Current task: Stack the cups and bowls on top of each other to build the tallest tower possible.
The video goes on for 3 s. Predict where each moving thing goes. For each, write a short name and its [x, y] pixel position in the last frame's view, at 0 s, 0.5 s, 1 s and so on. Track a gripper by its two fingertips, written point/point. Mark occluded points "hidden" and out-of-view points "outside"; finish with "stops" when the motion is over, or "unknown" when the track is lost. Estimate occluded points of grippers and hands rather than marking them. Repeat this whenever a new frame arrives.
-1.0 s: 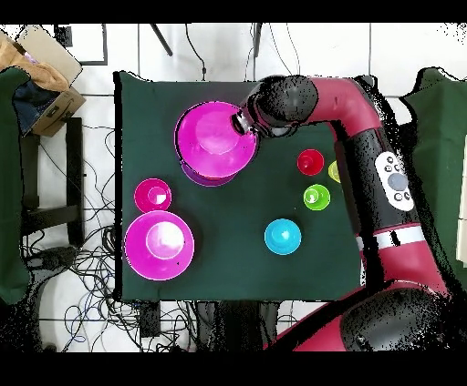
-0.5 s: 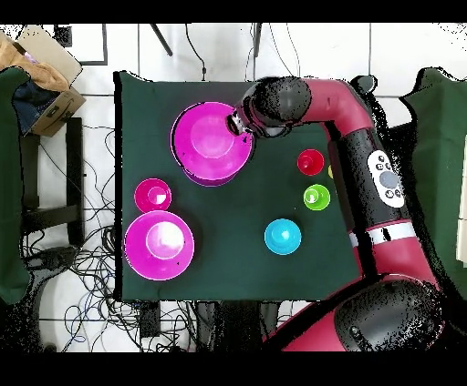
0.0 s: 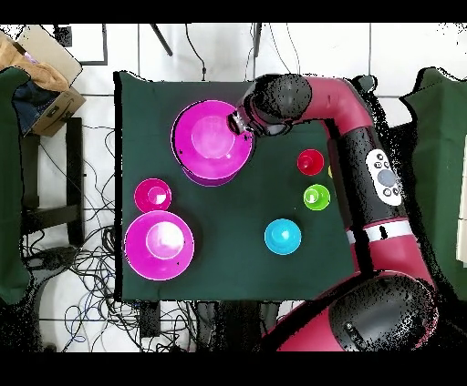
large pink bowl: [212, 139] [212, 139] [209, 143] [210, 149] stops
gripper: [236, 121]/[236, 121] [236, 123]/[236, 123] [238, 134]/[238, 134] [238, 141]/[238, 141] stops

